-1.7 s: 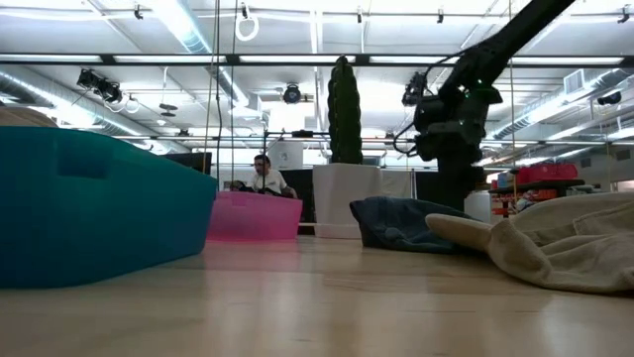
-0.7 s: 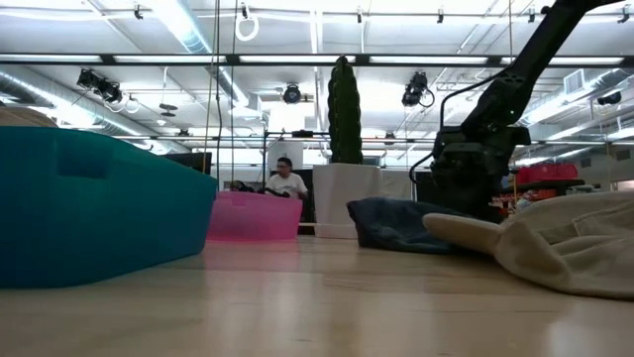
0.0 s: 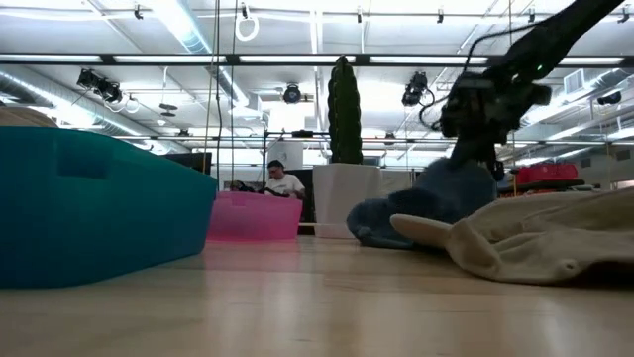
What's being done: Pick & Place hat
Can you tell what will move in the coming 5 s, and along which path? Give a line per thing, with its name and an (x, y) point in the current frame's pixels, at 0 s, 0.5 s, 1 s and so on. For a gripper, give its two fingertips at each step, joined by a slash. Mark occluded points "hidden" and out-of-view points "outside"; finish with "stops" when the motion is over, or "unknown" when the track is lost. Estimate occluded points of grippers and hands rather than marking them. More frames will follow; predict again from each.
dark blue cap: (426, 208) (395, 117) (365, 26) hidden hidden (350, 1) hidden hidden hidden hidden (325, 24)
tan cap: (535, 237) (525, 236) (515, 235) stops
robot's right gripper: (450, 165)/(450, 165) (464, 86)/(464, 86) outside outside outside outside outside outside outside outside outside

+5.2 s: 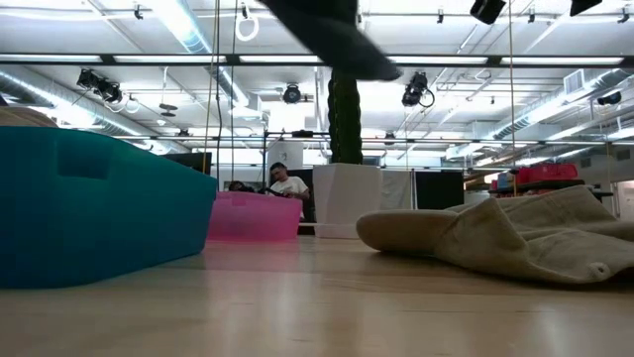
dark blue cap: (325, 24) (281, 65) (238, 106) (217, 146) (215, 166) (215, 174) (216, 182) (216, 183) (214, 184) (214, 190) (212, 194)
robot's left gripper: outside (265, 1)/outside (248, 49)/(247, 47) (241, 99)/(241, 98) (234, 136)/(234, 134) (225, 146)/(226, 145) (228, 159)/(229, 158) (228, 160)/(229, 160) (217, 165)/(218, 164) (210, 174)/(212, 173) (198, 184)/(201, 183)

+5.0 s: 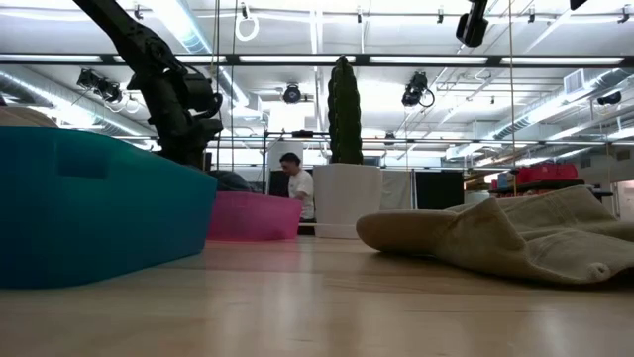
tan cap: (513, 235) (513, 235) (513, 235) (513, 235) (514, 236) (514, 237) (514, 237) (514, 237) (511, 229) (460, 132) (419, 53)
robot's left gripper: (198, 184)/(201, 183) (201, 177)/(214, 169) (210, 117)/(225, 102) (238, 44)/(242, 18) outside outside outside outside outside outside outside
robot's right gripper: outside outside outside/(428, 17) (497, 56)/(501, 69) (551, 84)/(568, 113) (525, 170)/(550, 207) (532, 164)/(545, 200) (518, 195)/(533, 229) (513, 213)/(514, 216) (475, 119)/(475, 120) (451, 52)/(451, 53)

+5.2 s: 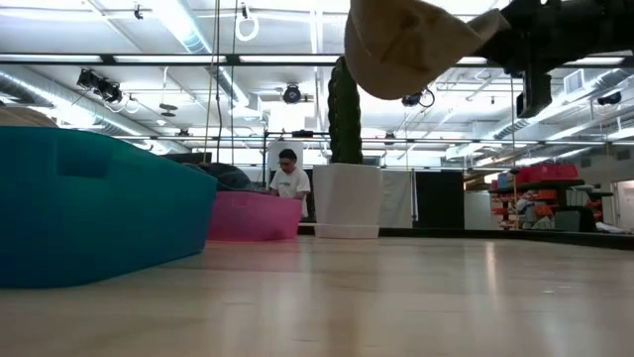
tan cap: (414, 42) (413, 44) (411, 46) (409, 45) (410, 44) (408, 45) (402, 50) (396, 54) (369, 31) (347, 8) (362, 5)
robot's left gripper: outside outside outside outside (402, 1)/(388, 30) (397, 10)/(388, 30) (396, 19)/(395, 20) (396, 13)/(396, 14) outside outside outside
robot's right gripper: (448, 43)/(448, 44) (445, 50)/(445, 51) (438, 45)/(438, 45) (436, 42)/(436, 43) (435, 38)/(435, 39) (435, 38)/(435, 39) (434, 37)/(434, 38) (434, 19)/(432, 32) outside/(446, 26) outside/(472, 27) outside/(474, 22)

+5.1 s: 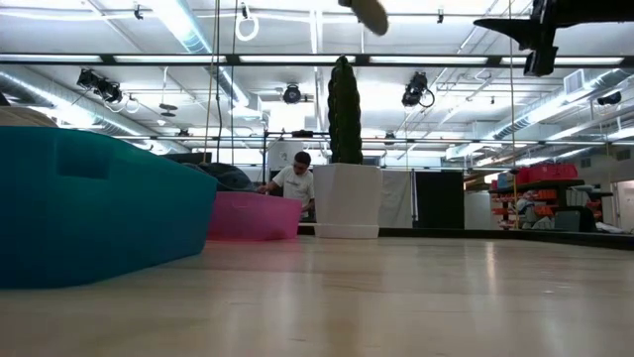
tan cap: (365, 5) (316, 5) (335, 12) (322, 20) (309, 27) (293, 32) (272, 32) (213, 31) (169, 13) hidden hidden
robot's right gripper: outside/(474, 21) (483, 1)/(481, 42) (485, 1)/(480, 42) (485, 1)/(480, 43) outside/(480, 41) outside/(480, 36) outside/(482, 33) outside/(482, 24) outside/(458, 20) outside outside

